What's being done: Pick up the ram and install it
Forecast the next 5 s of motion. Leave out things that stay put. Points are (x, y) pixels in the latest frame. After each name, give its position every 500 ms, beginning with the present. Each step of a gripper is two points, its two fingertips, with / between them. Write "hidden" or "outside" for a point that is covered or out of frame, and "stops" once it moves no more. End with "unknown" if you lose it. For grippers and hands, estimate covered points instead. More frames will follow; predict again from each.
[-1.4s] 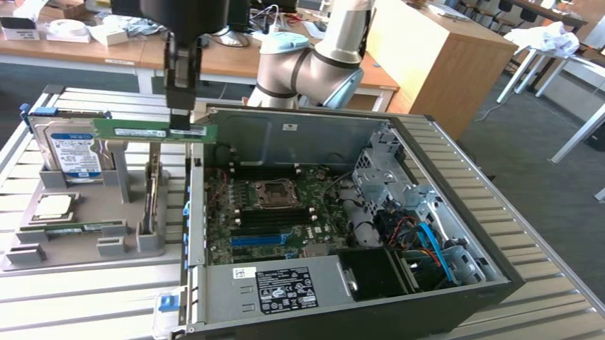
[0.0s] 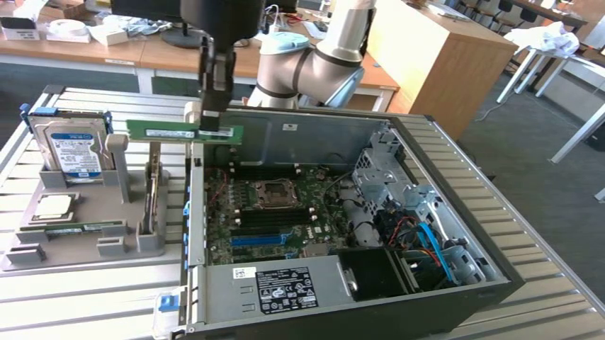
green RAM stick: (184, 132) (194, 132) (204, 133) (214, 133) (224, 133) (234, 133) (244, 135) (254, 135) (264, 135) (269, 135) (274, 136)
gripper: (209, 127)/(209, 128) (218, 128)/(218, 129) (228, 128)/(228, 129) (237, 129)/(237, 129) (246, 129)/(246, 130) (256, 130)/(256, 130) (265, 130)/(265, 131) (275, 130)/(275, 131) (284, 131)/(285, 131) (295, 131)/(295, 132) (303, 132)/(303, 132)

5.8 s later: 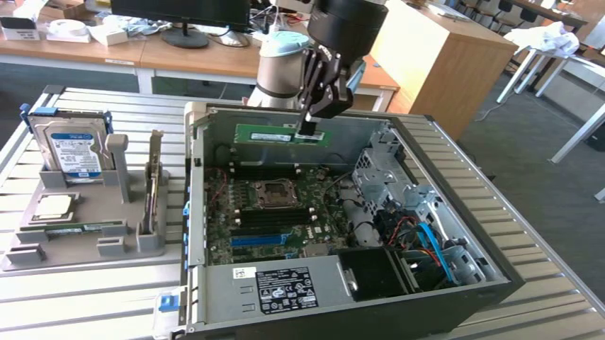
green RAM stick: (282, 136) (284, 136) (285, 136) (286, 137) (290, 137) (294, 138) (296, 138) (296, 137) (295, 134) (293, 130) (292, 127)
gripper: (304, 132)/(304, 132) (305, 132)/(306, 133) (307, 132)/(307, 133) (307, 132)/(308, 133) (311, 132)/(311, 133) (316, 132)/(316, 133) (317, 133)/(318, 133) (317, 132)/(317, 132) (316, 129)/(316, 130) (314, 126)/(314, 127) (313, 123)/(313, 124)

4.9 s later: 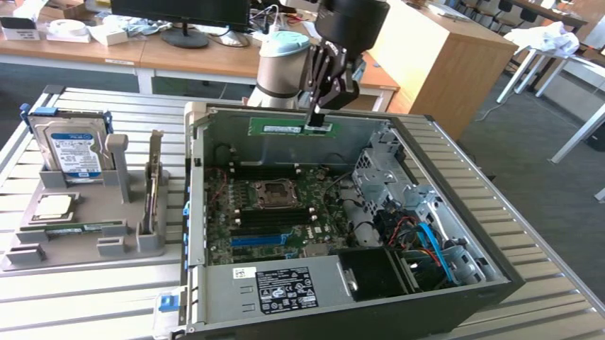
green RAM stick: (292, 127) (291, 124) (290, 121) (289, 119) (289, 121) (288, 123) (287, 125) (287, 128) (286, 132) (284, 138) (283, 143)
gripper: (313, 124)/(313, 124) (311, 121)/(311, 121) (310, 118)/(310, 118) (308, 115)/(309, 116) (308, 114)/(308, 115) (308, 116)/(308, 117) (307, 120)/(307, 120) (306, 124)/(306, 124) (305, 128)/(305, 129) (304, 133)/(304, 134) (303, 138)/(303, 139)

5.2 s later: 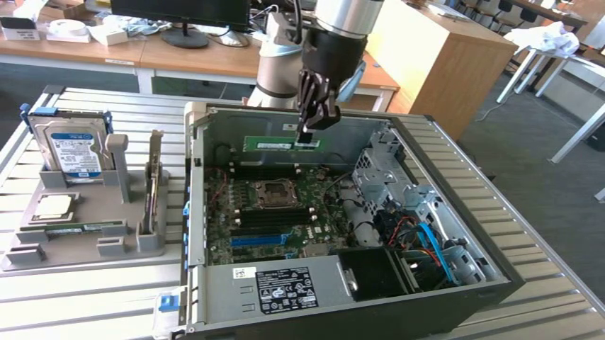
green RAM stick: (283, 144) (282, 146) (282, 148) (282, 150) (283, 151) (285, 152) (287, 153) (289, 153) stops
gripper: (302, 140)/(302, 140) (301, 144)/(301, 145) (300, 147)/(301, 147) (301, 147)/(301, 147) (301, 147)/(301, 148) (302, 147)/(302, 148) (305, 148)/(305, 148) (306, 149)/(306, 150) stops

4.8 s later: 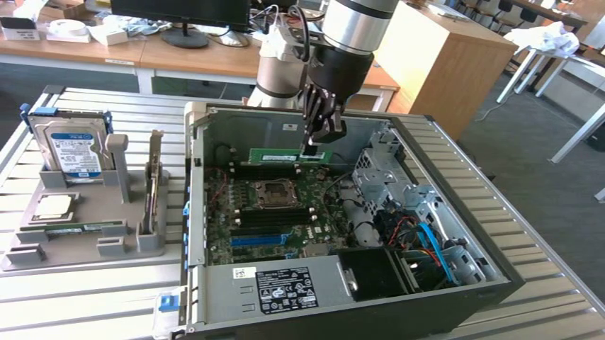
green RAM stick: (290, 157) (290, 157) (291, 157) (291, 159) (291, 162) (290, 165) (289, 167) stops
gripper: (307, 152)/(307, 153) (307, 152)/(307, 153) (307, 153)/(308, 154) (308, 155)/(308, 155) (308, 156)/(308, 157) (307, 160)/(307, 160) (306, 163)/(307, 163) stops

